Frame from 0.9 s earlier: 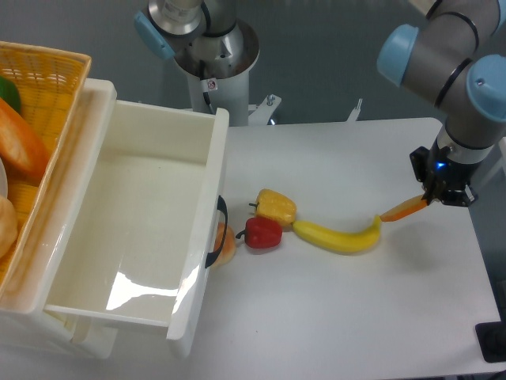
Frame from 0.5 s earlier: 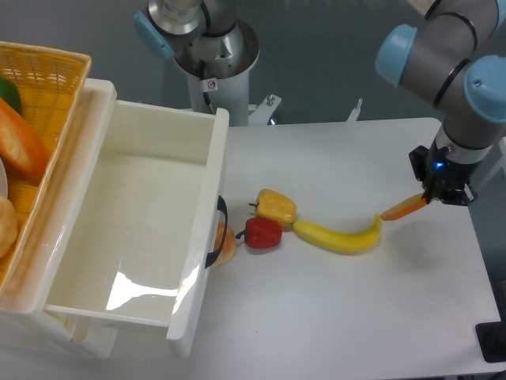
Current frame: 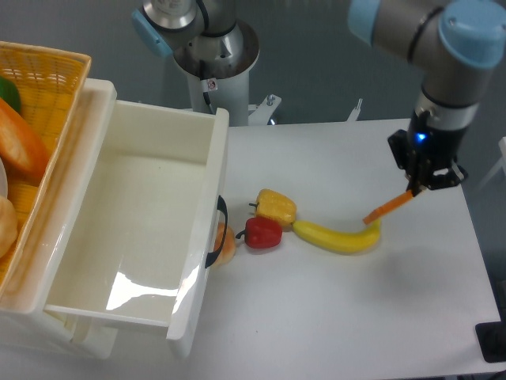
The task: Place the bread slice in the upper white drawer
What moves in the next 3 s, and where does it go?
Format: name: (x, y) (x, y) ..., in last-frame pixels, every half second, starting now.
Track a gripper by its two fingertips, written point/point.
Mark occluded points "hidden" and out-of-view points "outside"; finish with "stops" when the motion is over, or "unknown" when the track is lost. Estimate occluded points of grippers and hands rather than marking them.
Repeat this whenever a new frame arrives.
bread slice: (390, 207) (347, 179) (250, 164) (164, 173) (158, 205) (181, 213) (191, 216)
gripper: (419, 195)/(419, 195) (373, 160)/(373, 160) (270, 133)/(270, 133) (184, 151)/(184, 151) (186, 173)/(145, 146) (194, 175)/(149, 146) (292, 184)/(247, 160)

